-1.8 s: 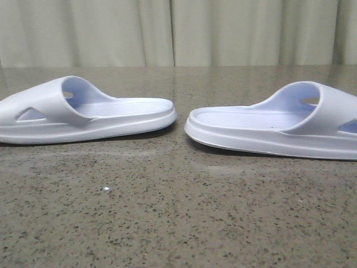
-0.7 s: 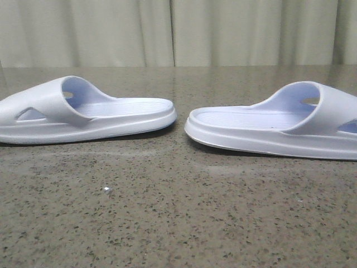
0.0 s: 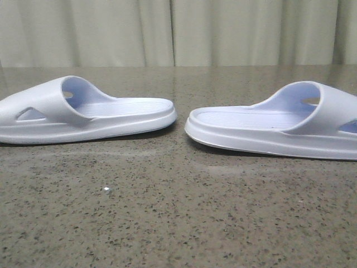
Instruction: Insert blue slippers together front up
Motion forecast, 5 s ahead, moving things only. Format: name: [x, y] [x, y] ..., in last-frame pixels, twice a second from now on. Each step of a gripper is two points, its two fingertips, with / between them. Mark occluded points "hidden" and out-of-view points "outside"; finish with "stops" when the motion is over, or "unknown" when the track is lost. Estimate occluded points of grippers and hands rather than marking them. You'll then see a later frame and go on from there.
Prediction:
pale blue slipper: [79, 114] [79, 114] [79, 114] [79, 114] [79, 114] [79, 114] [79, 114] [81, 114] [84, 111] [88, 106] [83, 69]
left gripper: outside outside outside outside outside outside outside outside [13, 102]/[0, 133] [11, 108]/[0, 124] outside

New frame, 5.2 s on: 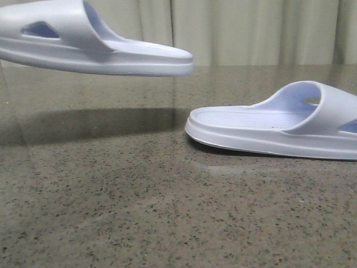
pale blue slipper: [80, 45] [81, 33] [82, 35] [83, 36] [84, 36] [86, 36] [88, 34] [93, 36] [100, 40] [112, 37] [123, 40]
pale blue slipper: [287, 126] [287, 126] [287, 126] [287, 126] [278, 125] [274, 117] [282, 83] [281, 2] [253, 1] [248, 3] [247, 4]

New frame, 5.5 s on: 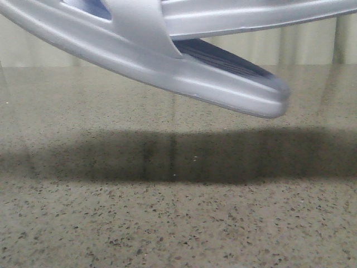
pale blue slipper: [134, 44] [144, 33] [153, 23] [153, 18] [137, 20] [117, 23] [88, 28] [70, 42] hidden hidden [223, 0]
pale blue slipper: [245, 4] [258, 3] [271, 2] [273, 4] [259, 8] [221, 23] [188, 21] [170, 47] hidden hidden hidden
right gripper: outside outside outside outside outside [320, 23]/[338, 40] [278, 6]/[296, 9] [249, 28]/[270, 39] outside outside outside

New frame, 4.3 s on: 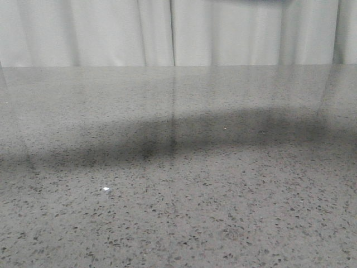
pale blue slipper: hidden [223, 0] [188, 33] [173, 84] [161, 102] [141, 105] [138, 112] [137, 117] stops
pale blue slipper: hidden hidden [265, 50] [263, 68] [241, 78] [219, 79] [215, 83] [211, 85] stops
left gripper: outside outside [71, 0]/[53, 8] [86, 40]/[68, 51] [80, 70]/[64, 85] [63, 83]/[46, 97] [60, 94]/[42, 108] [59, 91]/[32, 126] outside outside outside

